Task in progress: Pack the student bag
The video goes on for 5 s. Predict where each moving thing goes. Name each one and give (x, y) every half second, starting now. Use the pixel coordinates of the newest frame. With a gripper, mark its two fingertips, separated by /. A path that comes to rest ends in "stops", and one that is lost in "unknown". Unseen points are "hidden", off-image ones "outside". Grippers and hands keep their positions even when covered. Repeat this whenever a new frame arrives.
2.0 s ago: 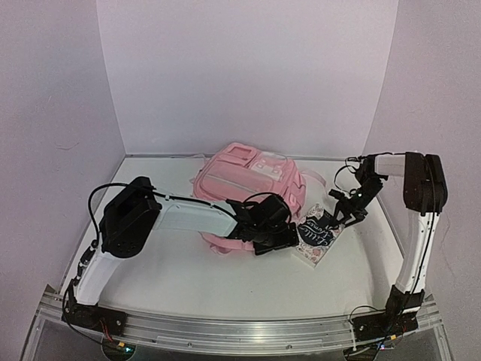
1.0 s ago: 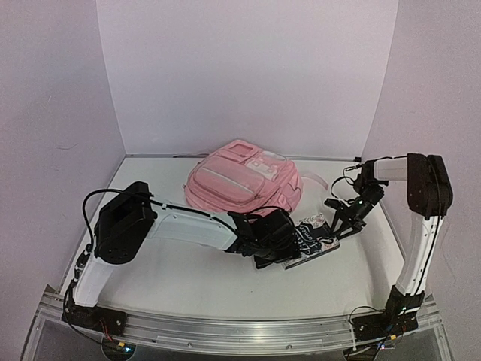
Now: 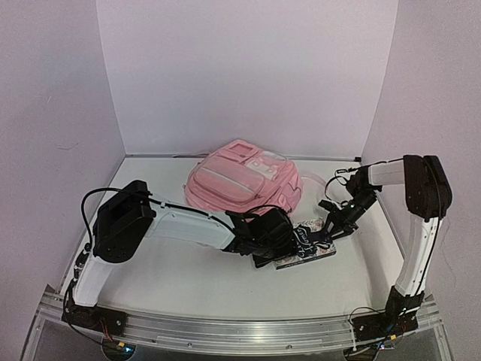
floral Little Women book: (304, 242) (300, 234) (299, 216) (296, 192) (291, 197) (288, 201) (252, 198) (188, 177) (144, 180) (138, 182) (143, 192)
robot's left gripper: (271, 259)/(296, 250) (269, 259)/(295, 250) (243, 258)/(273, 249) (257, 236)/(281, 224) (268, 222)/(284, 208) (268, 216)/(275, 207) (249, 216)/(252, 213) (170, 178)/(173, 173) (137, 187)/(141, 181) (127, 190)/(131, 184) (127, 194)/(131, 188)
robot's right gripper: (322, 237)/(328, 240) (326, 229)/(328, 230) (325, 202)/(326, 204) (329, 183)/(330, 185) (328, 182)/(328, 183) (329, 192)/(329, 193) (327, 193)/(328, 197) (282, 178)/(295, 169) (226, 200)/(234, 189) (215, 215)/(220, 204) (219, 199)/(219, 198)

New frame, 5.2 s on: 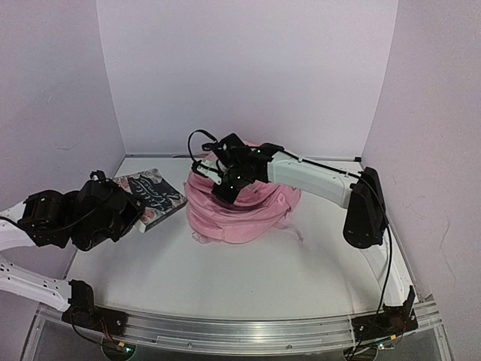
pink backpack: (243, 192) (245, 191) (245, 192) (245, 198) (245, 200) (245, 203) (244, 207) (245, 207) (246, 209) (255, 209) (266, 210)
floral Little Women book: (148, 199) (179, 211) (196, 199) (224, 191) (233, 183) (234, 190) (235, 197) (239, 201) (240, 202) (253, 199) (270, 197)
robot's left gripper: (139, 206)/(143, 201) (168, 217)/(172, 213) (187, 206)/(190, 201) (215, 197)/(217, 192) (231, 187)/(234, 181) (219, 201)/(229, 182) (221, 208)/(225, 201) (242, 191)/(249, 182) (219, 211)/(232, 197) (225, 219)/(232, 213) (248, 202)/(260, 193)
robot's right gripper: (219, 192)/(220, 191) (228, 157)/(228, 157) (230, 156)/(230, 156) (231, 158)/(231, 158) (231, 161)/(231, 160) (233, 158)/(234, 158) (233, 158)/(234, 157) (243, 155)/(243, 155) (242, 154)/(243, 154) (242, 156)/(242, 156) (247, 162)/(248, 162)

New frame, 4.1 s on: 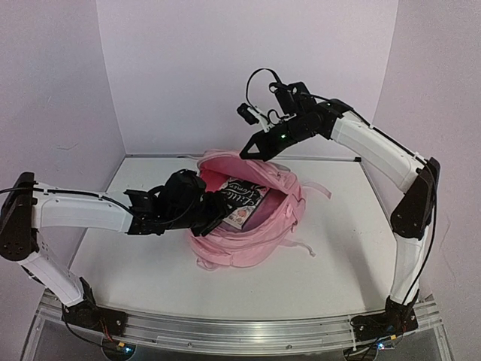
pink backpack: (247, 209) (258, 210) (270, 210) (280, 211) stops
floral Little Women book: (240, 202) (257, 199) (274, 196) (290, 193) hidden hidden hidden hidden hidden hidden hidden
robot's left gripper: (220, 219)/(234, 206) (231, 213)/(236, 209) (244, 205)/(260, 196) (211, 198)/(235, 185) (205, 184)/(225, 175) (219, 190)/(230, 181) (230, 186)/(236, 179) (232, 183)/(236, 179) (230, 185)/(231, 185) (226, 193)/(226, 192) (224, 196)/(225, 195)
robot's right gripper: (242, 155)/(242, 155) (241, 159)/(242, 159) (253, 159)/(254, 159) (298, 174)/(299, 172) (295, 190)/(301, 181) (298, 190)/(306, 185) (298, 191)/(307, 186) (299, 191)/(307, 186) (297, 186)/(305, 181) (265, 194)/(273, 185) (243, 193)/(253, 185)

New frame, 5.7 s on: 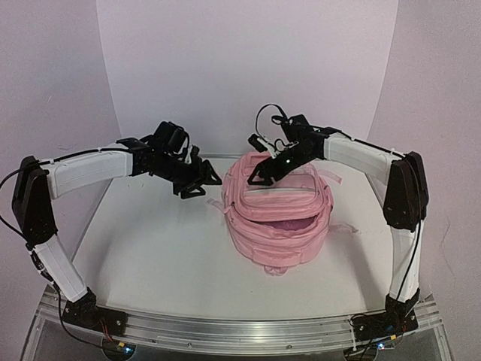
pink backpack: (278, 210) (278, 210) (278, 210) (279, 210) (280, 215) (277, 216) (273, 215) (263, 211) (261, 205) (261, 195) (261, 190)
robot's left gripper: (205, 193)/(221, 183) (216, 199)/(227, 209) (218, 212)/(224, 224) (222, 211)/(224, 217) (225, 221)/(225, 222) (228, 236)/(229, 237) (223, 214)/(224, 215) (210, 226)/(210, 226) (239, 236)/(240, 236) (226, 201)/(227, 201) (239, 216)/(239, 217)
robot's right gripper: (250, 182)/(260, 176) (283, 177)/(292, 172) (295, 180)/(304, 175) (306, 183)/(315, 178) (318, 208)/(327, 206) (316, 215)/(326, 215) (305, 220)/(313, 225) (288, 214)/(289, 215) (284, 209)/(286, 210) (270, 192)/(272, 195) (264, 188)/(271, 197)

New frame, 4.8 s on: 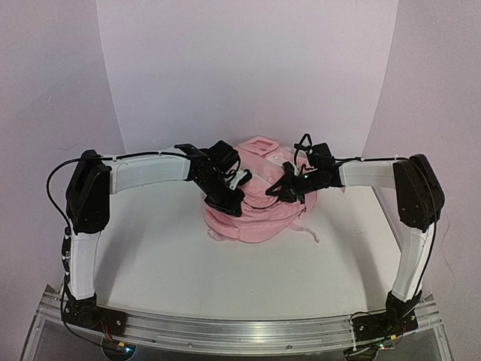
pink backpack: (261, 190) (260, 191) (260, 191) (263, 192) (264, 193) (264, 193) (264, 192) (264, 190) (266, 191) (272, 196) (277, 200)
robot's left gripper: (240, 215)/(240, 215) (231, 214)/(232, 214) (231, 215)/(232, 215) (228, 213)/(229, 213) (223, 210)/(224, 210) (223, 209)/(224, 209) (237, 217)/(238, 218) (243, 224)/(243, 224) (239, 222)/(240, 222) (222, 210)/(223, 210) (222, 202)/(223, 202)
robot's right gripper: (267, 194)/(269, 196) (283, 168)/(297, 176) (286, 154)/(303, 156) (299, 171)/(310, 172) (306, 177)/(314, 174) (252, 181)/(260, 176) (247, 174)/(256, 173) (266, 149)/(279, 154) (306, 162)/(320, 169) (322, 195)/(331, 202) (326, 174)/(332, 173)

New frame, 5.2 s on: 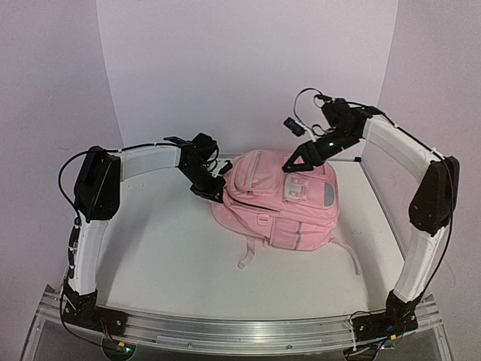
robot's left gripper: (222, 202)/(223, 202) (222, 202)/(222, 202) (226, 215)/(227, 216) (242, 221)/(242, 221) (264, 223)/(265, 224) (273, 223)/(273, 223) (256, 238)/(262, 244) (259, 211)/(270, 214) (265, 219)/(275, 220) (273, 218)/(275, 218) (270, 214)/(273, 214)
robot's right gripper: (285, 170)/(291, 166) (245, 182)/(250, 183) (245, 174)/(250, 176) (246, 173)/(250, 175) (246, 172)/(251, 175) (247, 172)/(252, 174) (244, 167)/(253, 172) (290, 138)/(301, 147) (327, 193)/(338, 198) (325, 201)/(333, 205) (325, 201)/(333, 206)

